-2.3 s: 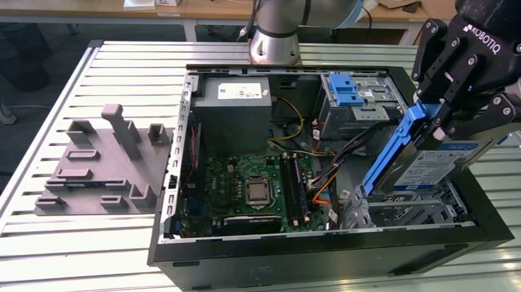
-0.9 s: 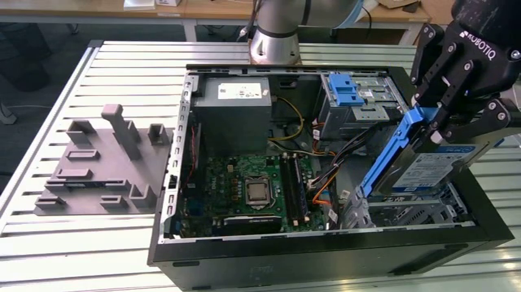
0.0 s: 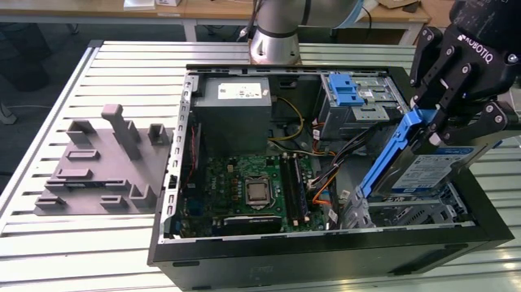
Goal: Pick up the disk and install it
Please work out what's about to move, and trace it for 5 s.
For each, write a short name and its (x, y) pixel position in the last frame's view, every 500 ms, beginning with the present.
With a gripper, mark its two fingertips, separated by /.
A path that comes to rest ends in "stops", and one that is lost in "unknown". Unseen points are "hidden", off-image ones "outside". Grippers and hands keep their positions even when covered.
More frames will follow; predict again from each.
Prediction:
hard disk in blue caddy: (425, 159) (423, 161) (422, 163) (420, 165) (419, 165) (419, 166) (418, 167) (417, 168) stops
gripper: (411, 130)/(421, 149) (409, 132)/(419, 150) (408, 134)/(418, 152) (406, 136)/(416, 154) (406, 137)/(415, 156) (405, 138)/(415, 156) (404, 139)/(414, 157) (403, 140)/(412, 159) stops

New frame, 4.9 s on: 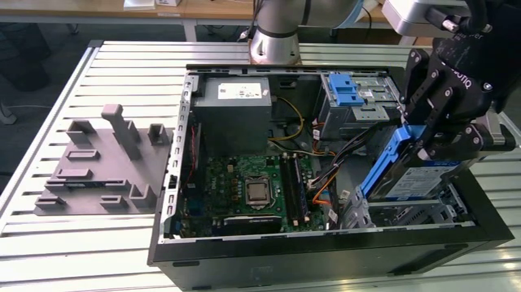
hard disk in blue caddy: (414, 170) (414, 171) (413, 171) (413, 172) (413, 173) (412, 173) (411, 175) (409, 177) (408, 179) (407, 181) (404, 184)
gripper: (402, 143)/(411, 161) (401, 144)/(410, 162) (401, 144)/(410, 162) (400, 145)/(409, 163) (400, 146)/(408, 164) (399, 146)/(408, 165) (398, 148)/(406, 166) (396, 151)/(404, 169) stops

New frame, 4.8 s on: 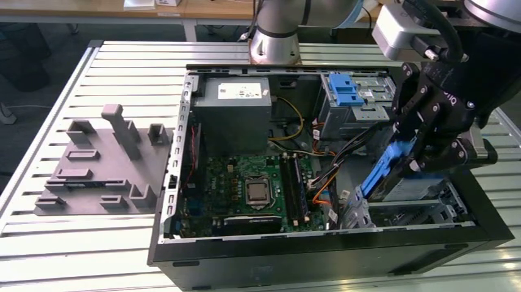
hard disk in blue caddy: (406, 182) (401, 189) (395, 195) (390, 202) (385, 209) stops
gripper: (395, 152)/(403, 171) (394, 150)/(405, 173) (395, 152)/(404, 171) (398, 159)/(400, 164) (399, 161)/(399, 162) (399, 162)/(399, 162) (399, 162)/(399, 162) (400, 162)/(400, 162) (412, 161)/(412, 162) (421, 161)/(421, 161) (429, 161)/(429, 161)

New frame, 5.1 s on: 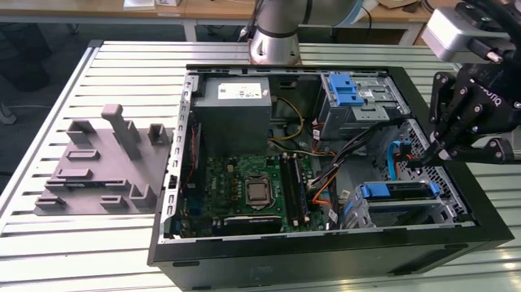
gripper: (431, 161)/(431, 161) (438, 161)/(439, 161) (442, 160)/(443, 161) (442, 160)/(442, 160) (439, 156)/(439, 157) (436, 153)/(436, 154) (433, 151)/(433, 152) (430, 151)/(430, 151) stops

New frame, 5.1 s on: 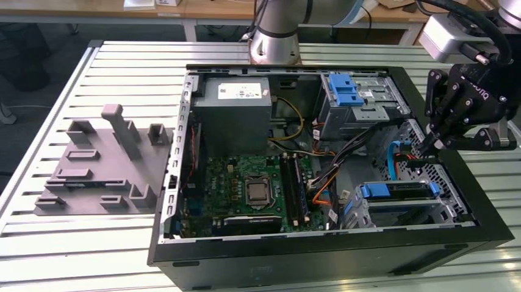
gripper: (427, 151)/(427, 151) (426, 150)/(428, 152) (424, 147)/(429, 155) (423, 145)/(431, 157) (423, 145)/(430, 158) (421, 148)/(428, 160) (420, 149)/(427, 162) (419, 150)/(426, 162) (419, 151)/(426, 163) stops

